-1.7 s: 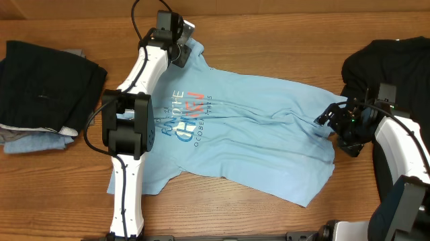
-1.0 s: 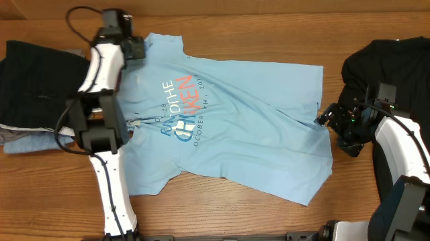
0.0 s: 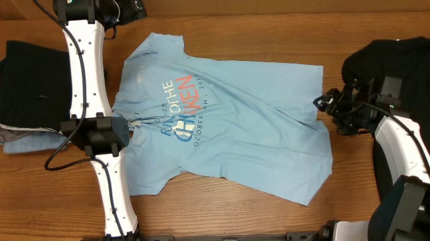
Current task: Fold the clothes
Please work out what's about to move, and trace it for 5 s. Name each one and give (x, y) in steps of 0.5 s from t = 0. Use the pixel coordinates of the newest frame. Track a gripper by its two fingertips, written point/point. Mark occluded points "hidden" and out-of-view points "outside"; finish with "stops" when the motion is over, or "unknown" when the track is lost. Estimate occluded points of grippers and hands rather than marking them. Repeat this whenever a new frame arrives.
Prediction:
light blue printed T-shirt: (217, 120) (217, 120) (217, 120) (217, 120) (220, 118) (223, 114) stops
robot's right gripper: (315, 103)/(330, 117) (309, 62)/(309, 62) (298, 79)/(298, 79) (293, 86)/(293, 86) (292, 63)/(292, 63) (320, 57)/(326, 59) (321, 38)/(321, 38) (295, 28)/(295, 28) (362, 138)/(362, 138) (336, 161)/(337, 162) (322, 165)/(329, 175)

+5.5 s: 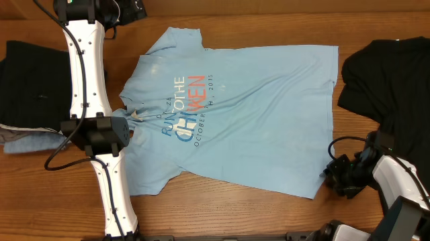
robot's right gripper: (322, 176)/(327, 184) (326, 185)/(326, 185) (315, 163)/(315, 163) (299, 154)/(308, 161) (293, 159)/(304, 174) (295, 155)/(305, 167) (299, 160)/(310, 172) (284, 145)/(293, 155) (296, 162)/(306, 171) (302, 161)/(307, 165) (296, 163)/(302, 169)

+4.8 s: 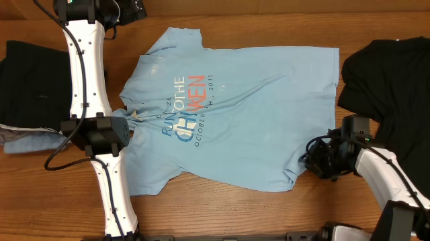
robot's left gripper: (114, 21)/(144, 9) (114, 21)/(144, 9) (114, 21)/(144, 9) (114, 21)/(144, 9) (114, 21)/(144, 9) (116, 29)/(145, 16) (153, 59)/(171, 53) (141, 128)/(167, 125) (144, 191)/(173, 184) (147, 208)/(173, 198) (157, 215)/(161, 214)
robot's right gripper: (299, 160)/(306, 166) (294, 162)/(298, 166) (306, 166)/(306, 166) (345, 169)/(346, 169) (354, 170)/(354, 170) (363, 176)/(363, 177) (361, 174)/(361, 174) (357, 172)/(357, 172) (353, 169)/(353, 169) stops

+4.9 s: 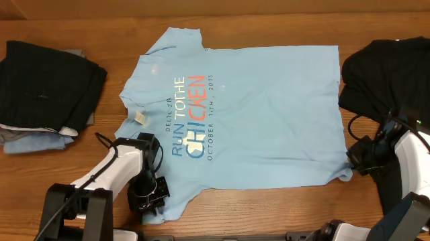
light blue printed T-shirt: (226, 120) (226, 121) (225, 121) (225, 122) (224, 123) (224, 124) (224, 123) (226, 118) (229, 112) (230, 103) (229, 98)
robot's left gripper: (157, 214)/(161, 212) (163, 215)/(167, 213) (159, 227)/(165, 225) (152, 224)/(181, 211) (143, 227)/(173, 213) (144, 226)/(173, 209) (156, 228)/(156, 228) (157, 198)/(157, 198) (147, 171)/(147, 171) (143, 142)/(143, 142) (142, 114)/(142, 114)
robot's right gripper: (351, 167)/(351, 168) (352, 171)/(352, 171) (364, 169)/(365, 169) (365, 166)/(365, 166) (361, 161)/(361, 161) (359, 159)/(359, 159) (359, 158)/(359, 159) (358, 165)/(358, 165) (364, 161)/(364, 161) (367, 146)/(367, 146) (356, 121)/(356, 121)

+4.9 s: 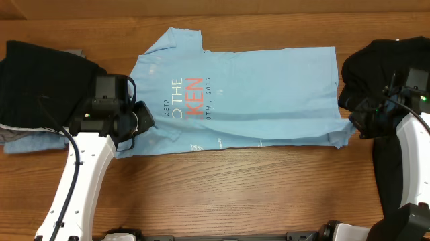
robot's left gripper: (143, 120)/(143, 120) (142, 97)/(142, 97) (151, 94)/(151, 94) (146, 96)/(162, 91) (144, 100)/(167, 95) (175, 114)/(175, 114) (183, 121)/(183, 121) (179, 117)/(179, 117) (149, 60)/(158, 60) (160, 111)/(160, 111) (163, 123)/(163, 123)
robot's right gripper: (355, 124)/(355, 124) (361, 111)/(361, 111) (360, 105)/(360, 105) (349, 86)/(362, 95) (339, 103)/(349, 109) (332, 117)/(332, 117) (315, 127)/(315, 127) (315, 127)/(315, 127) (316, 130)/(317, 130) stops

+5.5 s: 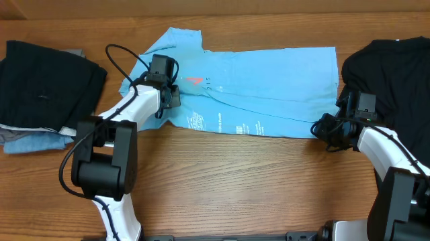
light blue printed T-shirt: (228, 90) (221, 96) (210, 106) (210, 106) (219, 109) (223, 112) stops
robot's left gripper: (165, 99)/(165, 99) (152, 125)/(156, 124) (141, 145)/(147, 144) (173, 112)/(191, 109) (160, 113)/(178, 108) (161, 122)/(169, 121) (162, 128)/(172, 130) (162, 123)/(162, 123) (140, 91)/(168, 94) (169, 117)/(174, 117) (155, 104)/(160, 104)
robot's right gripper: (315, 130)/(319, 132) (317, 133)/(321, 135) (325, 147)/(325, 147) (308, 121)/(308, 121) (315, 143)/(315, 143) (318, 147)/(318, 147) (319, 144)/(319, 144) stops

